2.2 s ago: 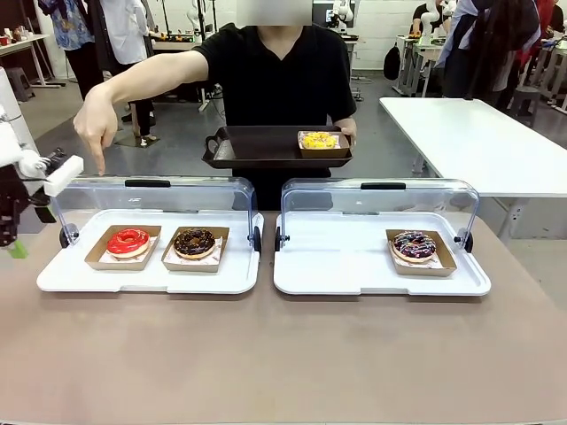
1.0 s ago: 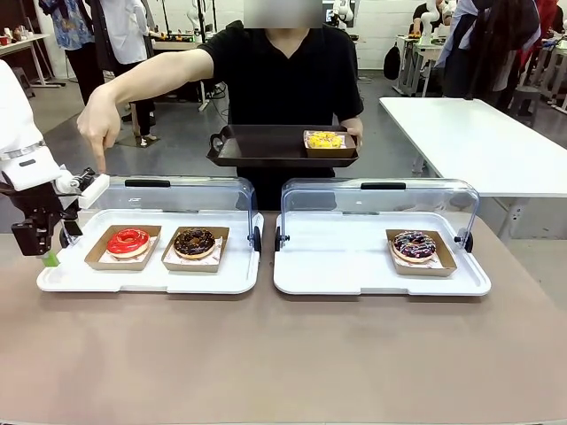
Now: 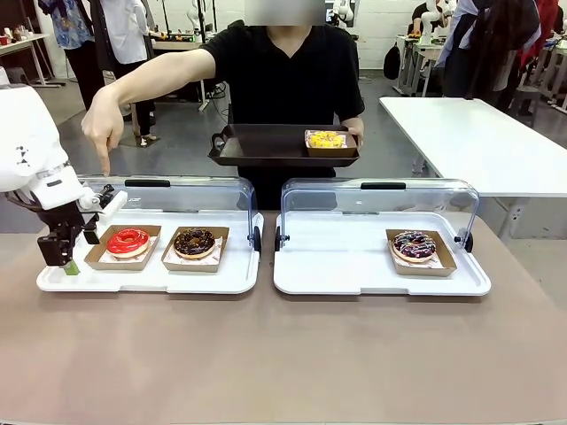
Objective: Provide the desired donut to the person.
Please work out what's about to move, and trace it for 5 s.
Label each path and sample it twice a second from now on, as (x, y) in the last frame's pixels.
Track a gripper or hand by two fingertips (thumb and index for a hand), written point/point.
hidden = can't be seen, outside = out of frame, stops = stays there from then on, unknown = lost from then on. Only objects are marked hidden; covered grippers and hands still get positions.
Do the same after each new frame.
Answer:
red glazed donut in paper box: (125, 246) (125, 246) (125, 246) (125, 246) (125, 246) (122, 248) (118, 251) (114, 253) (74, 227) (60, 161) (68, 150)
human hand on the left: (111, 149)/(107, 175) (112, 148)/(108, 175) (113, 148)/(109, 175) (115, 147)/(110, 174) (120, 141)/(113, 167) (144, 137)/(137, 160) (181, 135)/(175, 154) (218, 132)/(214, 148) (216, 128)/(215, 145) (214, 127)/(214, 143) (210, 122)/(207, 142)
robot's left gripper: (74, 274)/(95, 246) (80, 279)/(98, 252) (80, 275)/(98, 249) (83, 277)/(100, 251) (92, 275)/(98, 266) (95, 269)/(96, 267) (95, 267)/(96, 267) (80, 268)/(80, 268) (15, 242)/(16, 242) (0, 173)/(1, 172) (14, 161)/(15, 160)

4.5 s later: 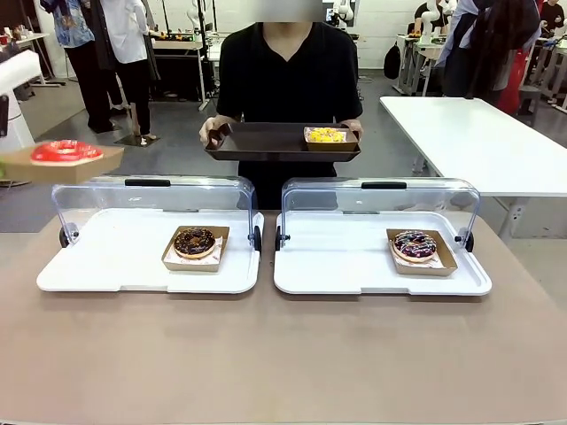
red glazed donut in paper box: (60, 161) (68, 150) (73, 143) (74, 143) (92, 136) (160, 121) (202, 122) (211, 137) (219, 152) stops
black serving tray: (283, 142) (279, 140) (273, 145) (266, 157) (264, 160) (263, 161) stops
yellow glazed donut in paper box: (330, 139) (328, 137) (326, 141) (325, 155) (325, 158) (324, 160) (323, 160) stops
human hand on the left: (214, 127)/(214, 143) (210, 122)/(207, 142) (200, 124)/(195, 147) (186, 132)/(181, 158) (185, 134)/(179, 160) (183, 135)/(178, 160) (181, 136)/(177, 160) stops
human hand on the right: (349, 126)/(358, 140) (350, 122)/(360, 140) (351, 125)/(361, 144) (353, 136)/(363, 154) (354, 140)/(363, 157) (354, 141)/(363, 157) (353, 143)/(362, 158) stops
robot's left gripper: (0, 173)/(1, 172) (14, 161)/(15, 160) (15, 157)/(16, 156) (15, 157)/(15, 156) (23, 155)/(24, 154) (118, 127)/(118, 126) (177, 132)/(178, 131) (188, 153)/(188, 153) (180, 168)/(193, 151) (179, 167)/(196, 144) (178, 165)/(196, 142)

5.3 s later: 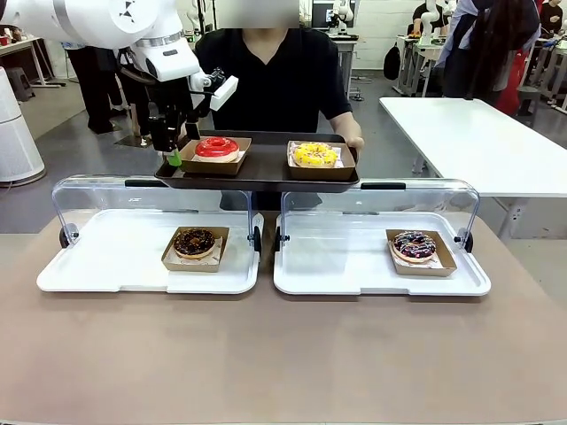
red glazed donut in paper box: (214, 154) (213, 151) (237, 134) (285, 134) (347, 128) (399, 122) (437, 128) (462, 135) (474, 143) (487, 151) (496, 157)
black serving tray: (259, 161) (258, 158) (281, 140) (322, 136) (371, 126) (403, 119) (434, 123) (453, 129) (464, 137) (476, 144) (485, 151)
yellow glazed donut in paper box: (319, 159) (318, 156) (335, 135) (365, 129) (400, 116) (416, 107) (425, 110) (438, 117) (450, 124) (462, 131) (471, 137)
human hand on the left: (179, 135)/(173, 160) (178, 132)/(171, 158) (197, 120)/(197, 143) (243, 127)/(249, 145) (315, 125)/(325, 141) (385, 126)/(391, 137) (440, 134)/(444, 142) (467, 143)/(472, 149) (480, 150)/(486, 159) (493, 158)/(500, 168) (503, 165)/(511, 176)
human hand on the right: (348, 143)/(358, 158) (346, 139)/(356, 155) (356, 122)/(368, 129) (375, 114)/(387, 120) (391, 102)/(405, 103) (393, 95)/(408, 94) (396, 100)/(411, 100) (408, 108)/(423, 107) (420, 115)/(435, 114) (432, 123)/(447, 121) (442, 128)/(456, 127)
robot's left gripper: (176, 163)/(194, 140) (86, 161)/(122, 132) outside/(38, 175) outside/(35, 179) outside/(36, 177) outside/(13, 152) outside outside stops

